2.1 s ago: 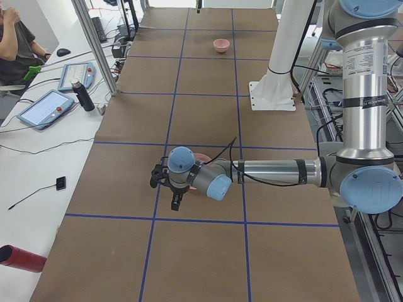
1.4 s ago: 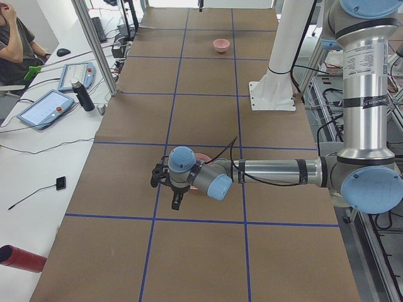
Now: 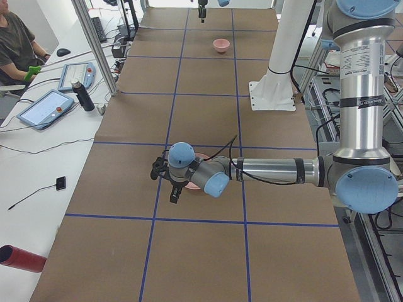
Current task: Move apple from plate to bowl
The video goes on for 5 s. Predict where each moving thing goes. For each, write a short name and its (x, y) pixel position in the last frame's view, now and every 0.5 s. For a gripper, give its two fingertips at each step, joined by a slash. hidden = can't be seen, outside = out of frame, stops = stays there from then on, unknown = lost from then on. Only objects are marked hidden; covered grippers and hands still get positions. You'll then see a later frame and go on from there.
red-yellow apple: hidden hidden (192, 167) (192, 167) (192, 167) (192, 167) (192, 167) (192, 167) (192, 167) (192, 167) (188, 154)
small pink bowl: (221, 45) (221, 45) (221, 45) (221, 45) (221, 45) (221, 46) (218, 47) (209, 50) (199, 59) (189, 69) (187, 80)
robot's left gripper: (176, 198)/(183, 180) (181, 191)/(187, 173) (180, 177)/(187, 159) (177, 165)/(184, 148) (179, 162)/(186, 145) (179, 163)/(186, 146) (184, 169)/(190, 152) (187, 174)/(193, 158) (190, 173)/(195, 158) (190, 174)/(195, 159) (190, 170)/(194, 158)
robot's right gripper: (201, 24)/(199, 20) (206, 33)/(204, 29) (210, 37)/(207, 33) (213, 40)/(211, 36) (217, 44)/(214, 40) (218, 45)/(216, 43) (216, 43)/(216, 43) (205, 48)/(205, 48) (195, 53)/(195, 53) (189, 65)/(189, 64) (186, 75)/(187, 75)

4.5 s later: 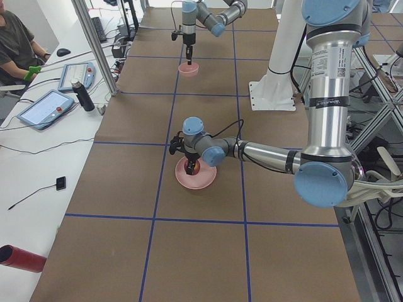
red-yellow apple: (192, 167) (188, 154) (186, 136) (186, 116) (186, 96) (186, 86) (188, 87) (189, 89) hidden hidden hidden
small pink bowl: (188, 69) (187, 81) (187, 86) (188, 88) stops
robot's left gripper: (191, 174)/(195, 159) (190, 169)/(193, 157) (183, 130)/(185, 119) (183, 108)/(184, 98) (185, 94)/(185, 84) (188, 90)/(188, 81) (190, 93)/(190, 85) (191, 94)/(191, 85) (190, 92)/(191, 81) (187, 106)/(190, 94) (175, 149)/(183, 136)
robot's right gripper: (189, 65)/(189, 65) (186, 76)/(186, 76) (188, 83)/(188, 83) (190, 84)/(191, 81) (192, 64)/(193, 59) (195, 52)/(196, 47) (196, 51)/(197, 46) (196, 50)/(197, 45) (195, 50)/(197, 45) (193, 39)/(193, 34) (193, 26)/(192, 21)

